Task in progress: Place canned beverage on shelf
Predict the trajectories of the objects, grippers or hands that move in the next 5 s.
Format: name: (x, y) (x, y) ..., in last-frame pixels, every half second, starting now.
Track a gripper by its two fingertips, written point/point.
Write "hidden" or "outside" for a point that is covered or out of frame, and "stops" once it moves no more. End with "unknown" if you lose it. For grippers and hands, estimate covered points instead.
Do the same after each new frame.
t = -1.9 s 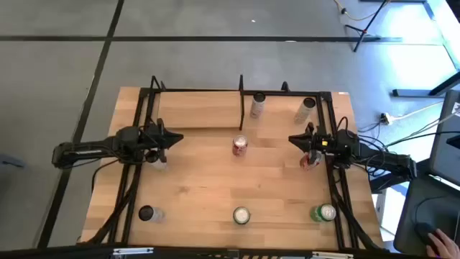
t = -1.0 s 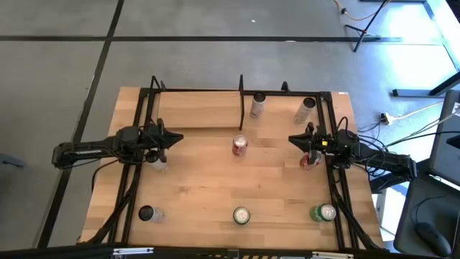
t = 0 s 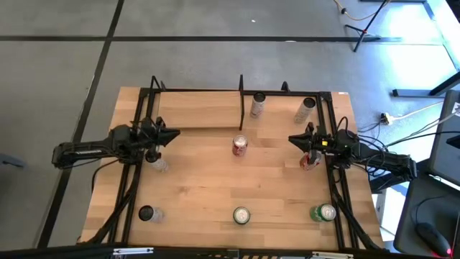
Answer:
robot's left gripper: (181, 132)/(181, 133) (176, 127)/(176, 128) (174, 101)/(174, 101) (179, 80)/(179, 83) (190, 90)/(195, 102) (171, 127)/(179, 136) (161, 143)/(165, 157) (155, 147)/(158, 160) (151, 149)/(154, 162) (151, 151)/(155, 164) (152, 154)/(156, 165)
robot's right gripper: (289, 139)/(289, 138) (289, 136)/(289, 135) stops

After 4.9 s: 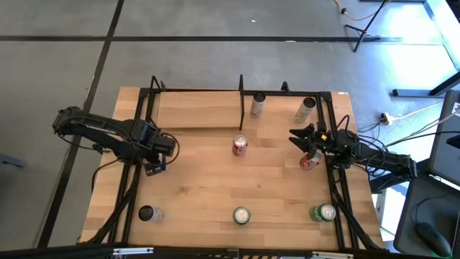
slim white can with black lid: (157, 161) (161, 156) (172, 146) (191, 124) (201, 111) (208, 101) (215, 111) (222, 121) (229, 127) (236, 127) (242, 126)
robot's left gripper: (151, 154)/(154, 166) (155, 153)/(158, 163) (164, 140)/(168, 150) (183, 116)/(185, 127) (191, 95)/(192, 105) (203, 94)/(203, 104) (214, 107)/(215, 118) (216, 118)/(217, 130) (219, 118)/(220, 130) (226, 117)/(226, 129) (232, 116)/(232, 128)
robot's right gripper: (289, 138)/(290, 131) (289, 138)/(289, 131) (290, 134)/(291, 128) (289, 133)/(290, 127) (282, 132)/(284, 124) (276, 131)/(279, 121) (262, 120)/(264, 107) (255, 129)/(256, 115) (254, 120)/(257, 102) (251, 134)/(251, 116) (243, 134)/(242, 119)

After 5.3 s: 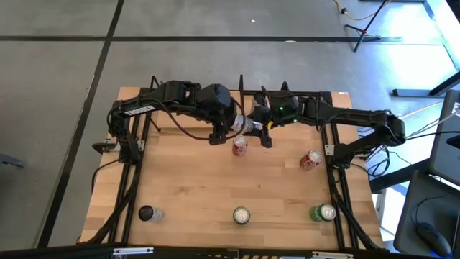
slim white can with black lid: (245, 124) (256, 102) (257, 97) (260, 89) (258, 89) (254, 89) (239, 81) (228, 78) (226, 87) (227, 92) (230, 97)
robot's left gripper: (231, 113)/(233, 127) (219, 100)/(225, 115) (236, 93)/(245, 109) (244, 89)/(255, 106) (256, 77)/(268, 93) (259, 79)/(267, 92) (244, 67)/(250, 79) (234, 66)/(236, 76) (231, 76)/(232, 84) (231, 83)/(232, 92) (235, 90)/(235, 99)
robot's right gripper: (243, 132)/(243, 122) (256, 114)/(257, 103) (257, 110)/(258, 100) (256, 102)/(257, 92) (251, 106)/(252, 95) (250, 103)/(252, 91) (264, 102)/(269, 85) (275, 100)/(280, 87) (270, 105)/(276, 94) (265, 106)/(270, 95) (262, 105)/(267, 96)

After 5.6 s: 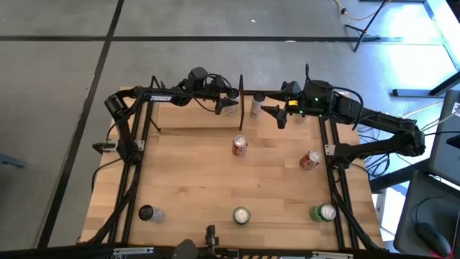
slim white can with black lid: (305, 110) (305, 110) (305, 110) (305, 110) (305, 110) (305, 110) (305, 110) (305, 110) (303, 110) (288, 108) (271, 113)
robot's left gripper: (237, 93)/(238, 102) (239, 94)/(240, 106) (233, 78)/(235, 92) (222, 73)/(226, 87) (222, 79)/(226, 94) (223, 80)/(227, 94) (223, 80)/(227, 94) (223, 80)/(227, 94) (224, 83)/(227, 97) (225, 96)/(227, 110) (222, 100)/(225, 114)
robot's right gripper: (262, 106)/(267, 96) (263, 103)/(270, 94) (270, 94)/(280, 87) (297, 91)/(309, 88) (300, 93)/(311, 90) (307, 95)/(319, 92) (305, 97)/(320, 95) (302, 105)/(315, 102) (303, 106)/(312, 104) (287, 106)/(295, 102) (275, 111)/(281, 105)

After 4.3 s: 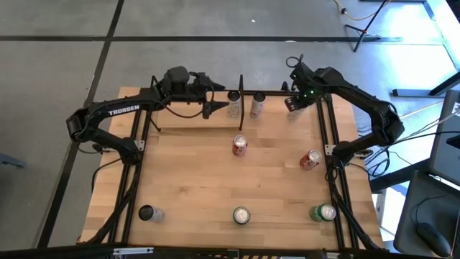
slim white can with black lid: (297, 108) (276, 107) (269, 127) (262, 132) stops
robot's left gripper: (226, 89)/(229, 103) (222, 100)/(226, 113) (222, 100)/(225, 114) (224, 103)/(226, 117) (226, 108)/(228, 123) (229, 109)/(233, 123) (252, 110)/(259, 123) (262, 116)/(270, 128) (260, 121)/(268, 134) (260, 124)/(267, 136) (262, 124)/(267, 133)
robot's right gripper: (296, 107)/(304, 103) (276, 102)/(284, 97) (272, 125)/(278, 118) (263, 129)/(269, 122) (258, 132)/(266, 123) (262, 126)/(270, 112) (287, 128)/(293, 112) (298, 128)/(304, 112) stops

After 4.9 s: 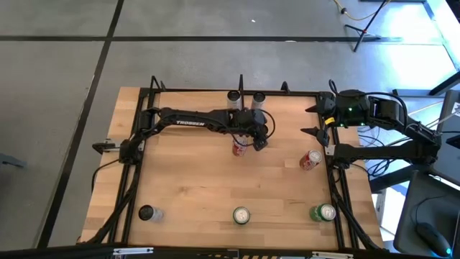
slim white can with black lid: (259, 134) hidden hidden (232, 112) stops
robot's left gripper: (261, 125)/(266, 134) (254, 107)/(259, 117) (234, 104)/(238, 113) (234, 103)/(237, 112) (234, 100)/(237, 109) (233, 99)/(236, 108) (233, 100)/(236, 109) (233, 101)/(236, 110) (232, 96)/(237, 111) (231, 94)/(234, 110) (235, 109)/(241, 123)
robot's right gripper: (301, 129)/(305, 112) (301, 129)/(306, 112) (299, 126)/(305, 110) (299, 125)/(306, 109) (296, 121)/(304, 106) (295, 121)/(303, 107) (294, 121)/(303, 107) (294, 121)/(303, 107) (294, 122)/(303, 108) (294, 123)/(303, 109) (296, 132)/(300, 117)

